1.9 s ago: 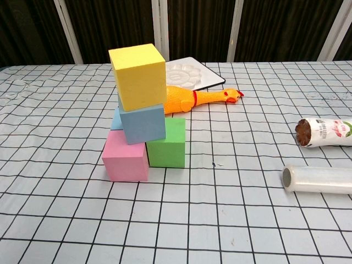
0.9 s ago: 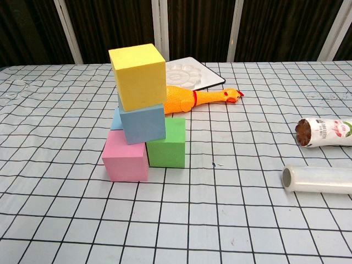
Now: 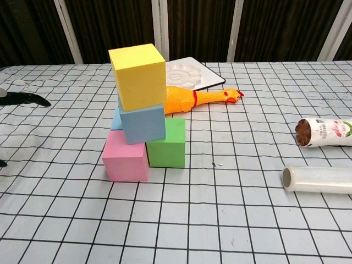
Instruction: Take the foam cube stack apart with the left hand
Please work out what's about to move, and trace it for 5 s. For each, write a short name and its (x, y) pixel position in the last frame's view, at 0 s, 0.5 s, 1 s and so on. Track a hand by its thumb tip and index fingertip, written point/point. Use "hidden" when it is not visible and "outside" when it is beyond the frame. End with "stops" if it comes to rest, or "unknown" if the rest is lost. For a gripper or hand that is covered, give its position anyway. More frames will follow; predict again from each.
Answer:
pink foam cube: (126, 156) (126, 156) (126, 156) (126, 156) (126, 156) (126, 156) (126, 156) (130, 155) (110, 133) (44, 118) (51, 134)
yellow foam cube: (138, 76) (138, 76) (157, 73) (177, 75) (177, 75) (177, 75) (177, 75) (188, 73) stops
blue foam cube: (141, 115) (141, 115) (155, 112) (175, 113) (175, 113) (175, 113) (175, 113) (184, 111) stops
blue foam cube: (131, 129) (131, 129) (142, 128) (159, 129) (159, 129) (159, 129) (159, 129) (168, 128) (168, 125) stops
green foam cube: (166, 142) (166, 142) (175, 142) (194, 144) (194, 144) (194, 144) (194, 144) (202, 144) stops
five-fingered robot hand: (5, 164)/(49, 104) (50, 186)/(95, 129) (84, 180)/(122, 127) (100, 180)/(140, 125) (93, 144)/(122, 111) (76, 174)/(120, 120) (95, 179)/(136, 122) (115, 170)/(149, 124) (98, 148)/(125, 106) (32, 133)/(59, 94) (23, 161)/(63, 111)

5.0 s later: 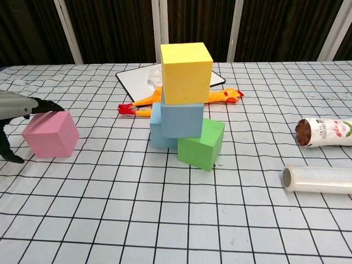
yellow foam cube: (186, 73) (186, 73) (186, 73) (196, 71) (203, 70) (273, 147) (268, 153) stops
blue foam cube: (182, 111) (182, 111) (182, 111) (188, 110) (194, 109) (243, 120) stops
blue foam cube: (168, 125) (168, 125) (168, 125) (168, 125) (173, 124) (164, 95) (115, 62) (101, 81) (100, 92) (111, 92) (111, 92)
green foam cube: (201, 144) (201, 144) (201, 144) (206, 144) stops
five-fingered robot hand: (23, 161)/(63, 111) (63, 111)/(101, 53) (123, 137)/(152, 81) (153, 148)/(175, 88) (167, 145)/(186, 95) (162, 112)/(181, 69) (112, 81)/(138, 37) (91, 93)/(121, 47) (86, 95)/(116, 45) (115, 89)/(144, 28) (160, 101)/(188, 38)

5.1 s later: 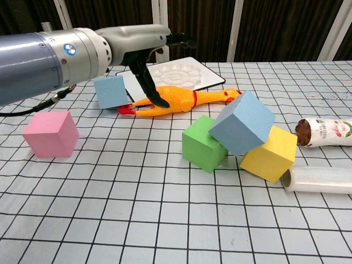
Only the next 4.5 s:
blue foam cube: (242, 123) (242, 123) (242, 123) (230, 97) (193, 63) (150, 58) (201, 87) (252, 98) (246, 103) (244, 104)
five-fingered robot hand: (168, 106)/(195, 46) (208, 128)/(236, 68) (228, 143)/(254, 80) (222, 107)/(243, 55) (180, 78)/(208, 14) (138, 72)/(163, 18) (189, 99)/(221, 53) (179, 85)/(222, 35) (121, 90)/(156, 16) outside

